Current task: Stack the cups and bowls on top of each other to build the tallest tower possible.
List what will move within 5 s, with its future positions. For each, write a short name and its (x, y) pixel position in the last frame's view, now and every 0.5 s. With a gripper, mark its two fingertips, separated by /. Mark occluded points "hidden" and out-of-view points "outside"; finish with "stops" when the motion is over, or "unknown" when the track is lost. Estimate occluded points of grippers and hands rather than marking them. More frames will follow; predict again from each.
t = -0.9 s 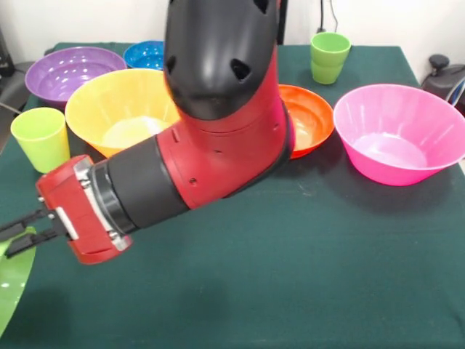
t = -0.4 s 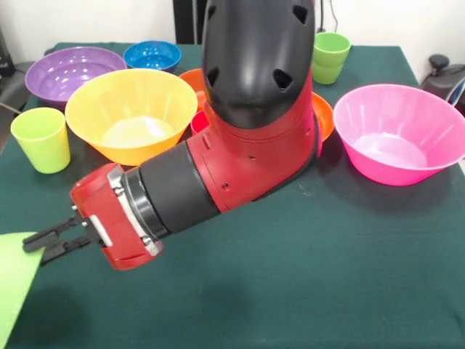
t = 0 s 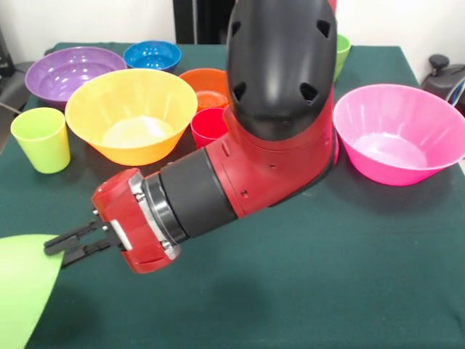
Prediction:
large green bowl: (15, 292) (29, 296) (49, 304) (73, 315) (80, 318) stops
gripper: (55, 259)/(55, 259) (81, 263)/(81, 263) (120, 285)/(120, 285) (176, 321)/(176, 321) (193, 314)/(193, 314) (209, 285)/(209, 285) (181, 219)/(181, 219) (123, 162)/(123, 162) (76, 141)/(76, 141) (58, 131)/(58, 131) (37, 95)/(37, 95)

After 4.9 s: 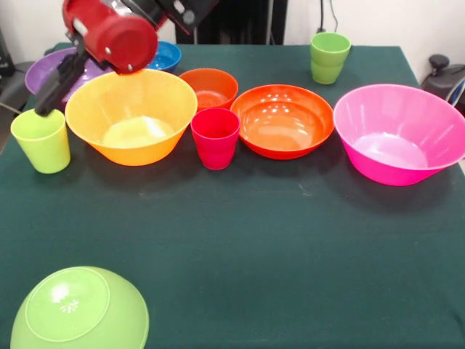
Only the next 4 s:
gripper: (44, 104)/(44, 104) (16, 73)/(16, 73) (30, 109)/(30, 109) (41, 123)/(41, 123) (38, 119)/(38, 119) (39, 120)/(39, 120) (37, 120)/(37, 120) (4, 116)/(4, 116) outside

